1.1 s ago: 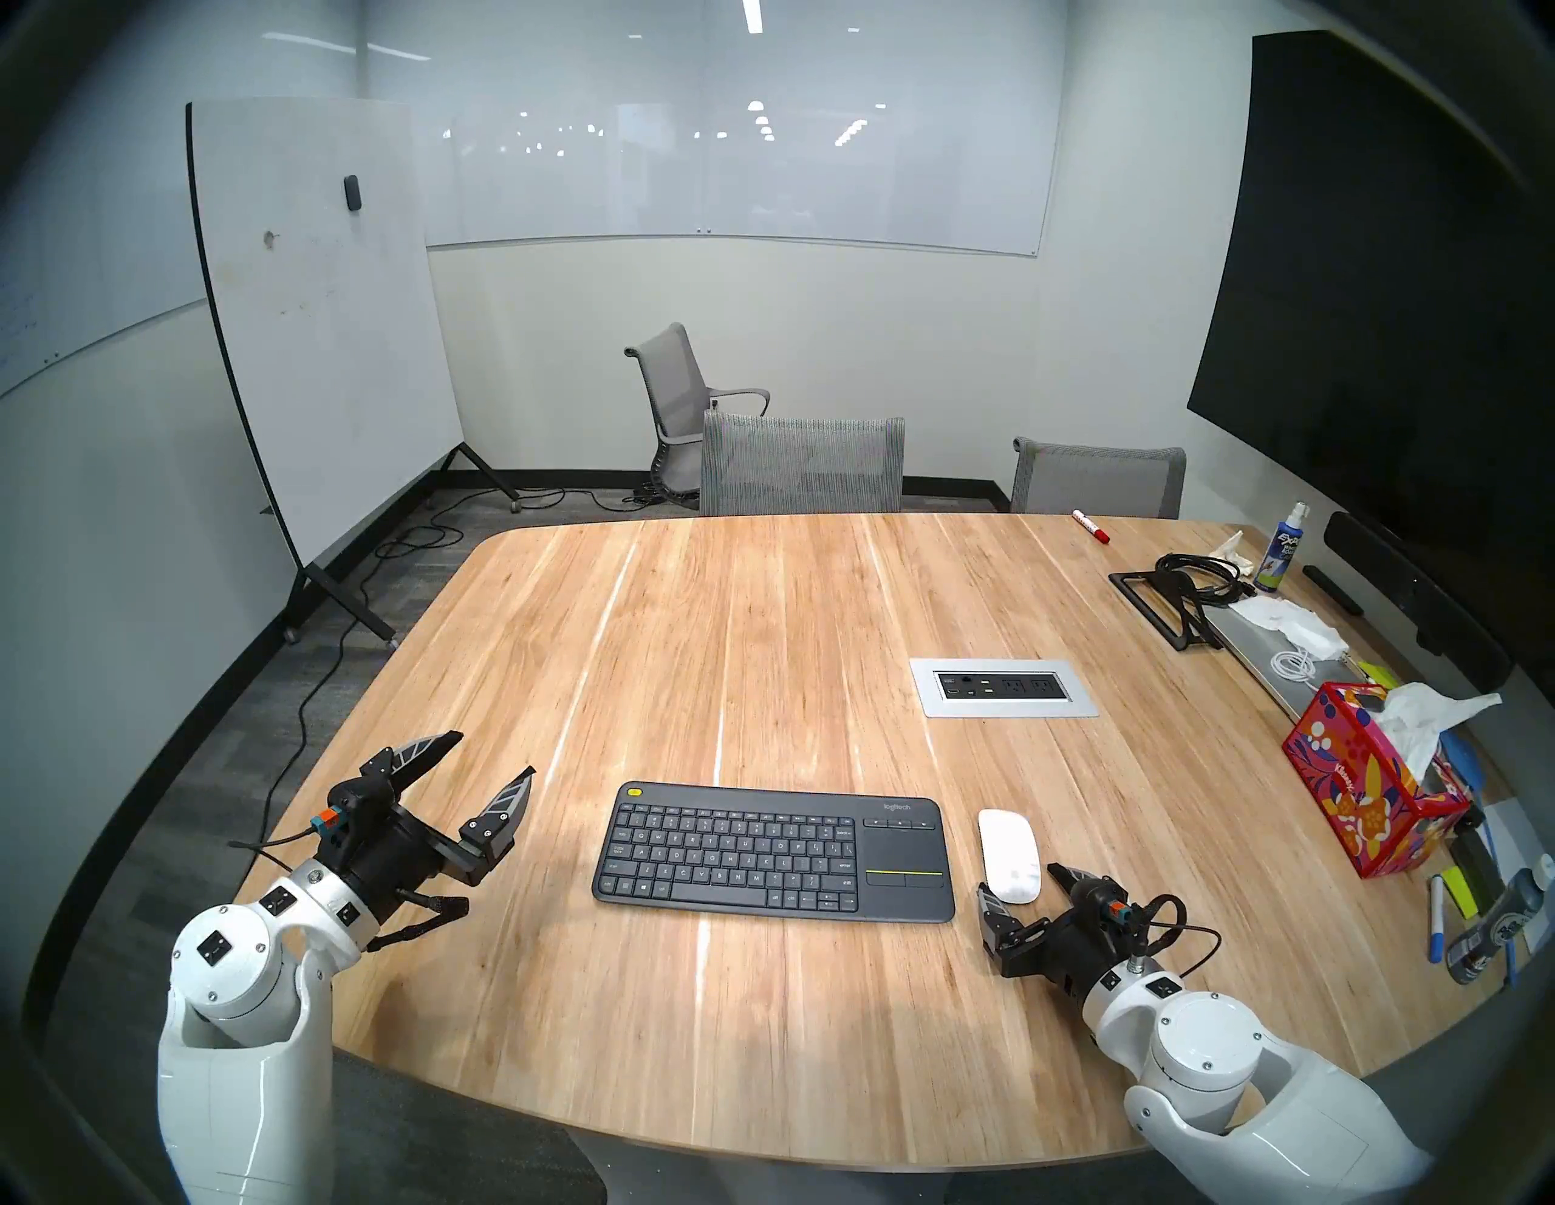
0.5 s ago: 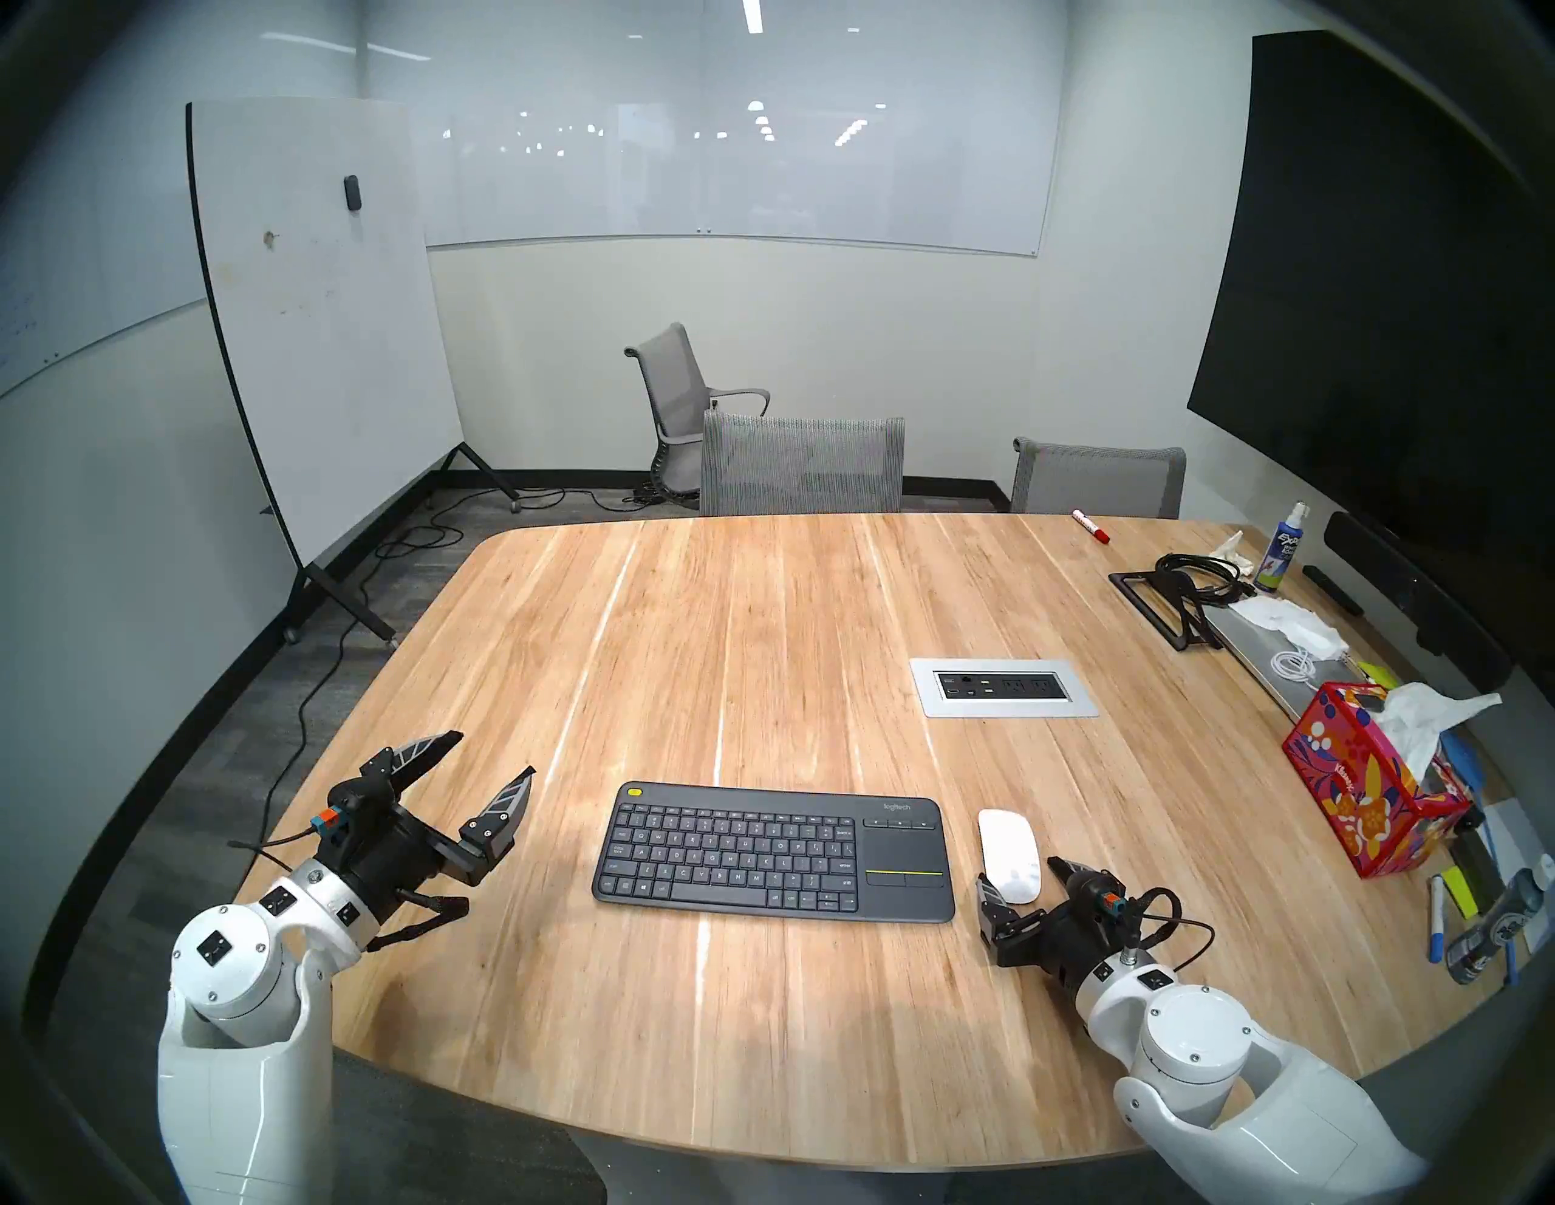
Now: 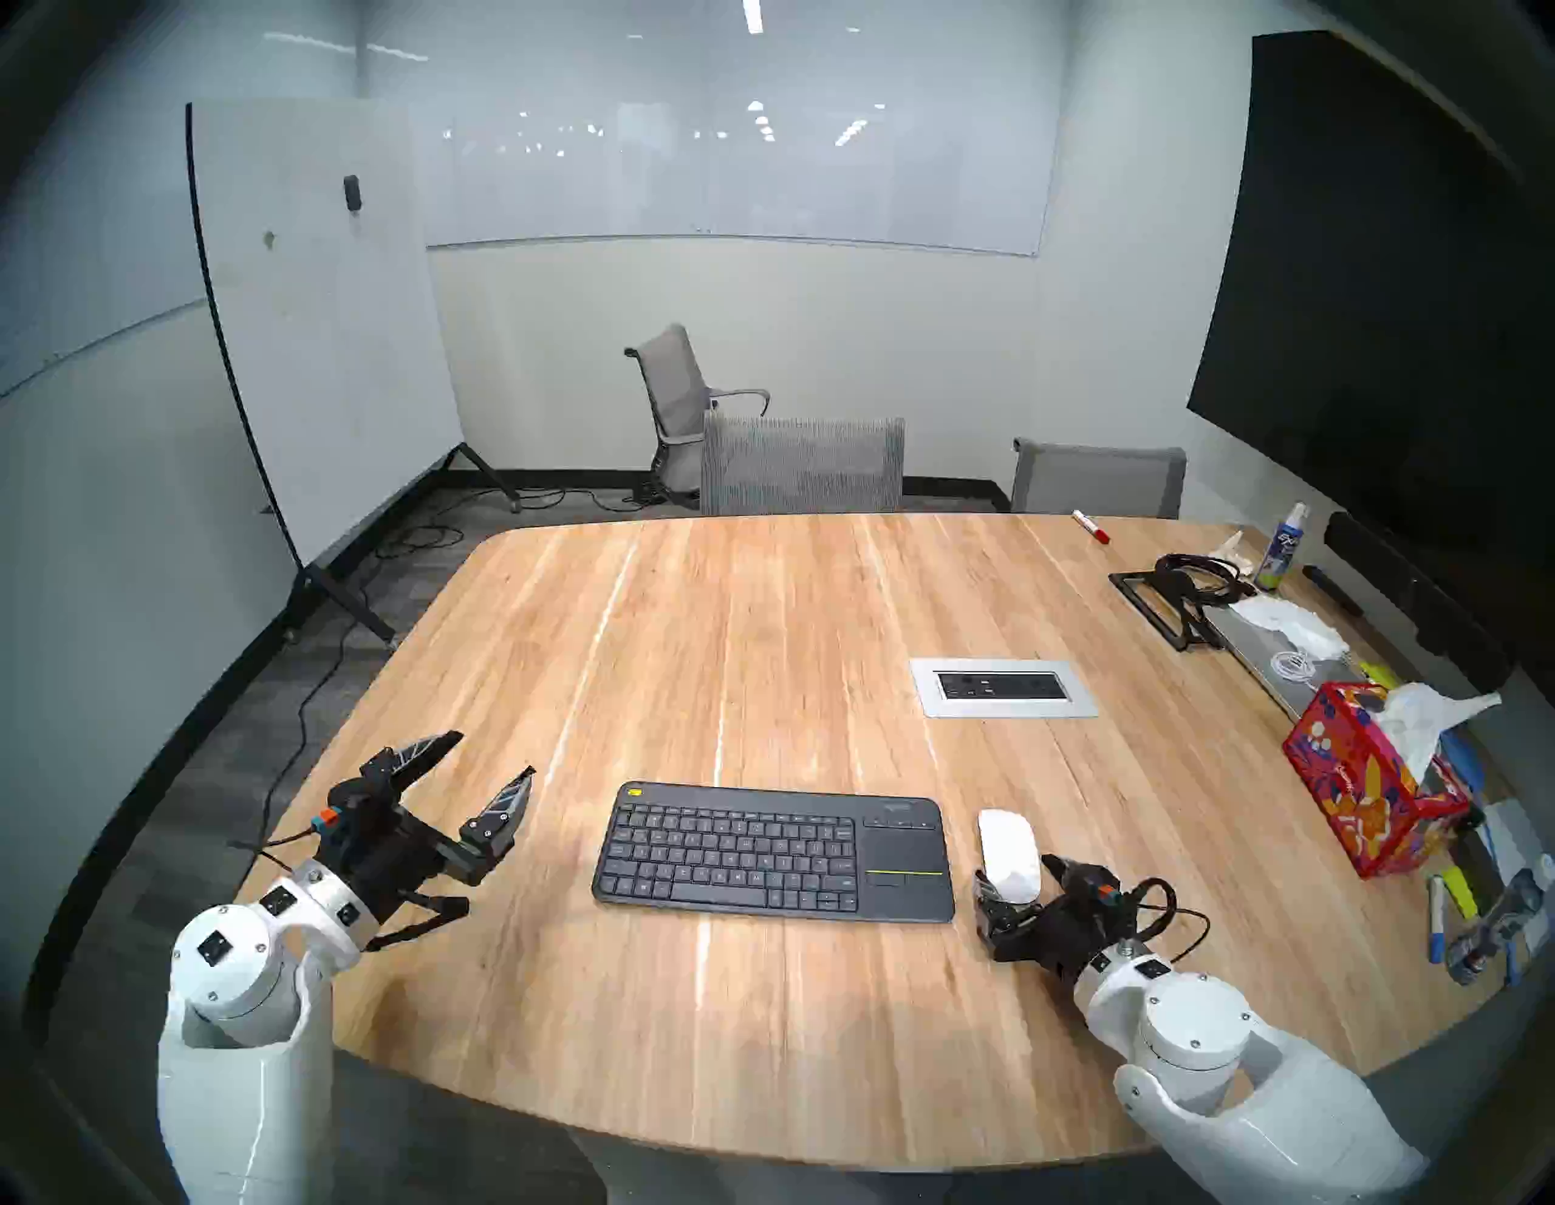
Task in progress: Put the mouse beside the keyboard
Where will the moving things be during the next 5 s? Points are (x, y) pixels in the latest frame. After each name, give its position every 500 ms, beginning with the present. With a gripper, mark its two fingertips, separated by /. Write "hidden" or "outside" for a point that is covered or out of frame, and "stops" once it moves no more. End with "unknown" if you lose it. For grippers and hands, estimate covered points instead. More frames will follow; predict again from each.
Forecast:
robot's right gripper: (1038, 857)/(974, 874) (1034, 854)/(971, 872) (1036, 850)/(973, 865) (1040, 845)/(975, 859) (1043, 842)/(978, 849) (1034, 839)/(1003, 841) (1030, 851)/(997, 854) (1020, 882)/(985, 884) (1026, 882)/(991, 883) (1022, 881)/(988, 882) (1028, 876)/(964, 879)

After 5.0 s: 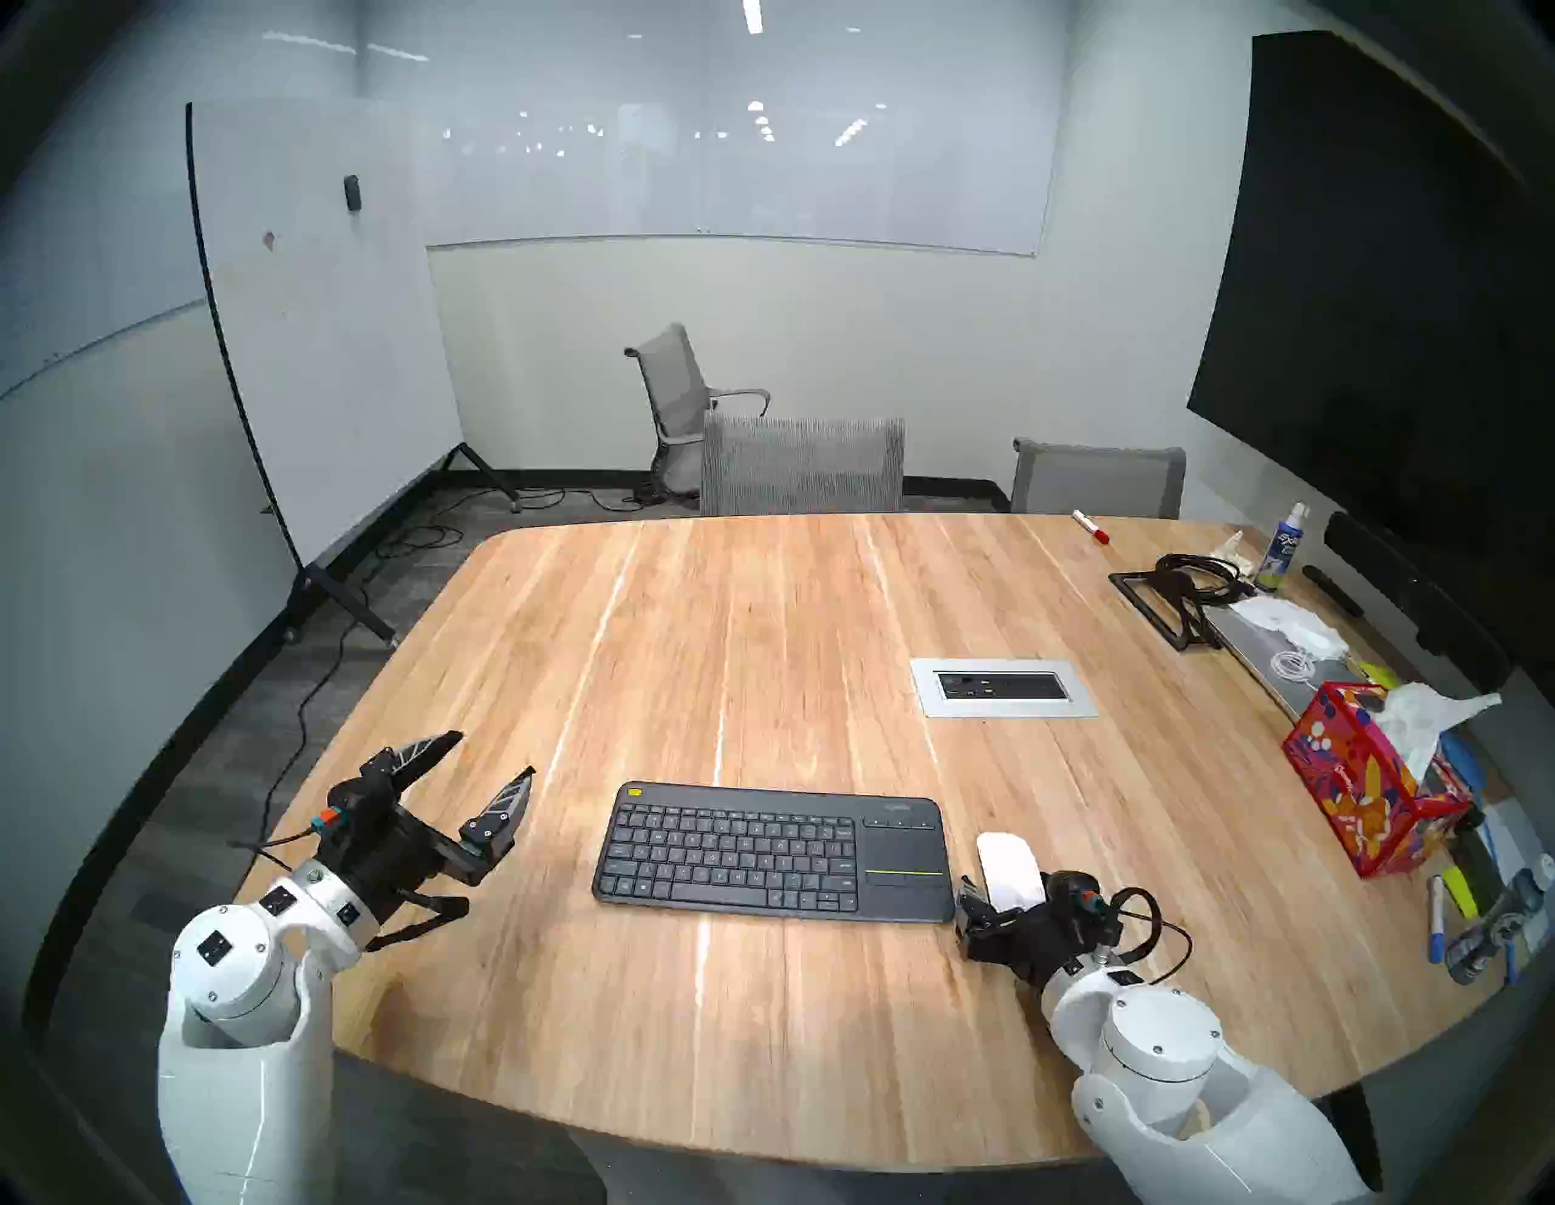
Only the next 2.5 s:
robot's right gripper: (1028, 876)/(964, 879) (1051, 855)/(982, 858) (1050, 804)/(975, 822) (1061, 833)/(979, 865) (1121, 816)/(1033, 846) (1136, 823)/(1049, 857)

